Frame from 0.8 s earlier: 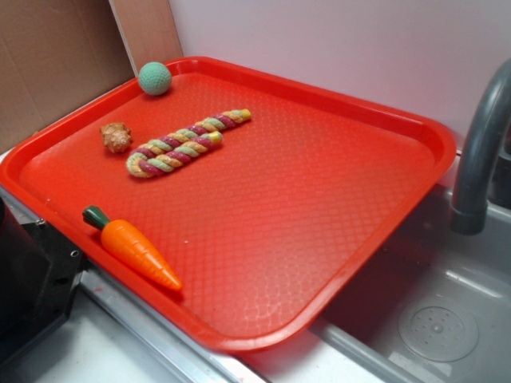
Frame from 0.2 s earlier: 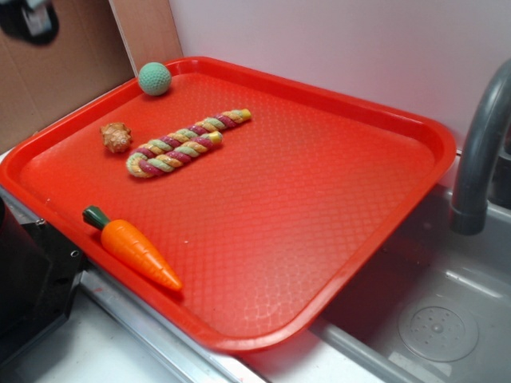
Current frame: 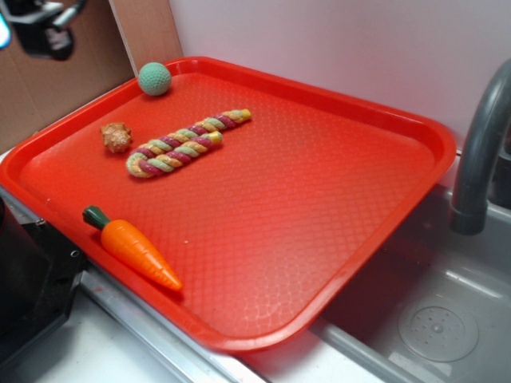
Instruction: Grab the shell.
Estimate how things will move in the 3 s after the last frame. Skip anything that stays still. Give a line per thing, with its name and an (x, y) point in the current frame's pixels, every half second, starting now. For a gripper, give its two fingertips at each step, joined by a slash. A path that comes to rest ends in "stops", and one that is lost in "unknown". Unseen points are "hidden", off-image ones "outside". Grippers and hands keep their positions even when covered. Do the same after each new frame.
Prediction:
brown spiky seashell: (117, 137) (117, 137) (117, 137) (117, 137) (102, 92) (95, 42) (121, 28)
robot's right gripper: (15, 60)/(68, 67) (72, 85)/(131, 75) (90, 112)/(144, 96) (102, 159)/(152, 147) (103, 147)/(142, 141) (94, 58)/(133, 63) (144, 57)/(178, 69)

